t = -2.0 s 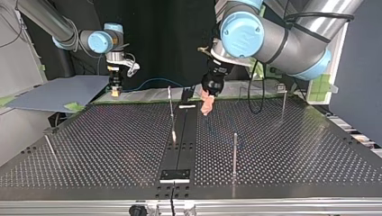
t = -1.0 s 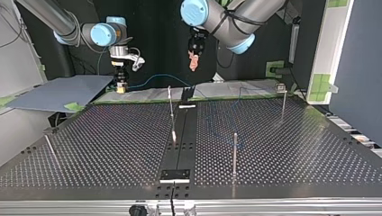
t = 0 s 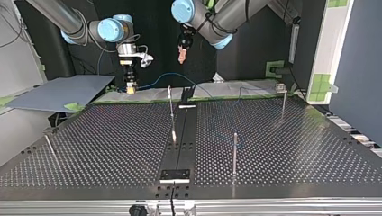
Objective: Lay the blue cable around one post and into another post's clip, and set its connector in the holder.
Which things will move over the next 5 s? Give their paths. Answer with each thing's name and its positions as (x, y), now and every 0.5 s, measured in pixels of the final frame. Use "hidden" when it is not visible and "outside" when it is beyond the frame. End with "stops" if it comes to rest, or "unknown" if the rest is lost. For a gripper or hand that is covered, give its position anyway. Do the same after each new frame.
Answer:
robot's left gripper: (183, 51) (185, 56) (186, 61) (182, 66) (178, 74) (174, 77) (174, 79) (178, 83) (181, 84) (183, 87) (182, 89)
robot's right gripper: (132, 89) (136, 89) (140, 87) (142, 86) (142, 86) (137, 86) (134, 86) (130, 87) (131, 86) (131, 90) (131, 94)

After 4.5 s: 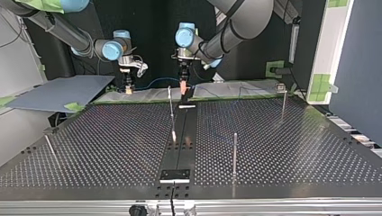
blue cable: (216, 107) (213, 108) (211, 108) (210, 109) (208, 110) (205, 111) (202, 112) stops
robot's left gripper: (183, 87) (182, 89) (181, 93) (184, 96) (188, 98) (188, 102) (186, 104) (187, 105) (185, 100) (181, 90) (180, 81)
robot's right gripper: (131, 90) (131, 94) (127, 97) (125, 97) (122, 97) (116, 98) (108, 102) (105, 100) stops

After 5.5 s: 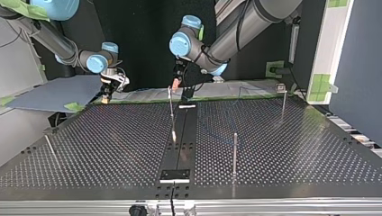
robot's left gripper: (178, 81) (177, 81) (177, 81) (180, 83) (196, 89) (202, 91) (214, 112) (242, 125) (252, 131) (244, 128) (243, 133)

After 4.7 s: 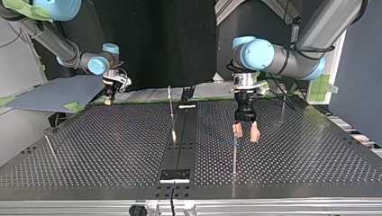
blue cable: (201, 113) (201, 113) (201, 113) (201, 114) (200, 116) (198, 117) (195, 118) (192, 118) stops
robot's left gripper: (245, 130) (242, 136) (243, 145) (244, 146) stops
robot's right gripper: (110, 100) (111, 100) (109, 100) (106, 105) (103, 110) (95, 106) (72, 107) (55, 117) (38, 121) (42, 121) (43, 122)

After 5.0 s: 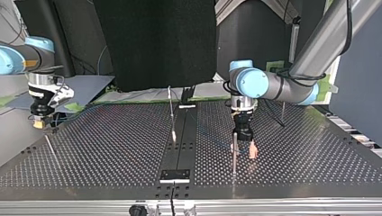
robot's right gripper: (43, 122) (42, 121) (45, 120) (44, 121) (47, 125) (49, 125) (47, 125) (50, 126) stops

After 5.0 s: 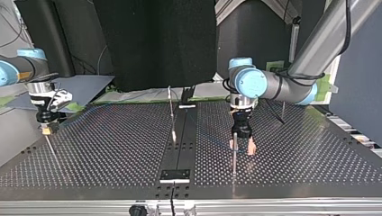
robot's left gripper: (241, 144) (241, 144) (241, 144) (244, 145) (248, 138) (244, 137) (243, 127) (251, 123) (258, 128) (257, 133) (244, 126)

